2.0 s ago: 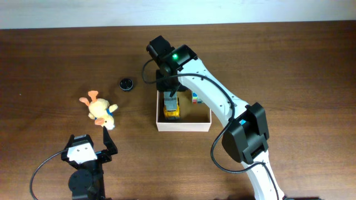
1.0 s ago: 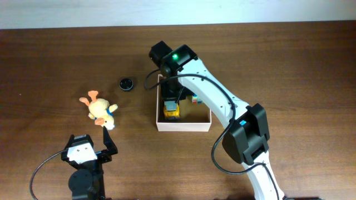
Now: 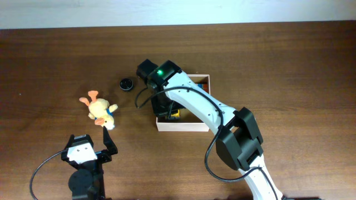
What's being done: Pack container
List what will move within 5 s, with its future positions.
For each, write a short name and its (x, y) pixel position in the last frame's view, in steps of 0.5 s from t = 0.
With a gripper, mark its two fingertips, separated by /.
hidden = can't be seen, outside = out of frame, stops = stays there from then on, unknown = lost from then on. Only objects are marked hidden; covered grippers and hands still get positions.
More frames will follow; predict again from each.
yellow and grey toy truck: (172, 105) (173, 104) (173, 102) (172, 99) (171, 98) stops
robot's right gripper: (169, 113)/(169, 113) (168, 109)/(168, 108) (168, 104)/(169, 104) (166, 100)/(166, 100) (165, 99)/(166, 99) (178, 89)/(179, 89) (187, 96)/(188, 96) (185, 97)/(185, 97) (180, 95)/(180, 95) (176, 94)/(176, 94) (175, 94)/(175, 94)

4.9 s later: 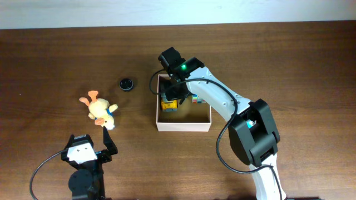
blue ball: (247, 121) (247, 121) (247, 121) (247, 121) (247, 121) (247, 121) (247, 121) (247, 121) (250, 123) (251, 124) (240, 105)
robot's right gripper: (175, 94)/(175, 94) (174, 95)/(174, 95) (175, 96)/(176, 95) (180, 95)/(183, 94) (180, 82)/(190, 80) (226, 72)/(241, 71) (240, 100)/(255, 101) (237, 114)/(251, 114) (241, 121)/(255, 122) (243, 123)/(255, 124) (244, 122)/(253, 123)

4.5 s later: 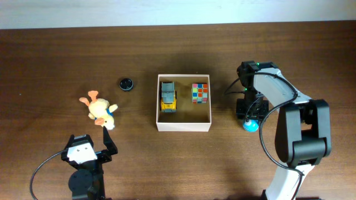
blue ball: (251, 124) (240, 105) (228, 87) (217, 68) hidden (186, 83) (186, 85) (185, 88) (184, 91) stops
robot's right gripper: (243, 123)/(255, 124) (244, 122)/(253, 123) (242, 88)/(250, 89) (208, 68)/(217, 67) (181, 76)/(189, 74) (180, 83)/(188, 80) (177, 85)/(190, 81) (176, 85)/(191, 81) (178, 77)/(195, 72) (249, 41)/(278, 44) (265, 60)/(292, 66)

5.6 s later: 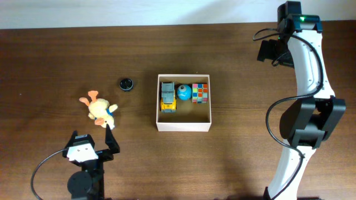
robot's left gripper: (79, 132)/(108, 125) (82, 106)/(110, 99) (92, 72)/(118, 65) (100, 78)/(123, 71) (115, 78)/(139, 75) (114, 80)/(138, 77) (116, 83)/(139, 81) (119, 88)/(138, 86) (122, 87)/(136, 85) stops

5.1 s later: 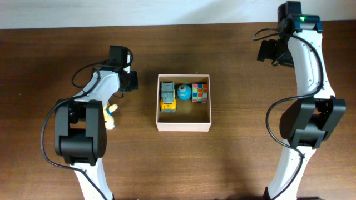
black round cap: hidden (125, 76) (123, 66) (158, 67) (189, 85) (191, 94) (194, 101) (199, 107) (196, 107) (193, 108) (192, 108)
robot's left gripper: (123, 85)/(134, 83) (121, 78)/(132, 76) (120, 63)/(133, 62) (158, 63)/(171, 67) (187, 79)/(198, 86) (189, 91)/(199, 98) (192, 96)/(203, 102) (197, 102)/(207, 109) (198, 101)/(208, 107) (195, 98)/(211, 109) (196, 95)/(212, 105)

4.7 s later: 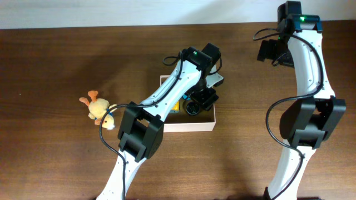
yellow plush duck: (100, 110) (100, 110) (100, 110) (100, 110) (100, 110) (100, 110) (100, 110) (100, 109) (101, 108) (102, 106) (100, 80)
robot's left gripper: (195, 98)/(211, 109) (197, 83)/(213, 94) (128, 65)/(150, 67) (77, 75)/(99, 69) (86, 75)/(108, 72) (71, 83)/(100, 76) (87, 103)/(111, 93) (96, 119)/(115, 105) (102, 115)/(111, 107) (101, 113)/(111, 106) (94, 81)/(105, 77)

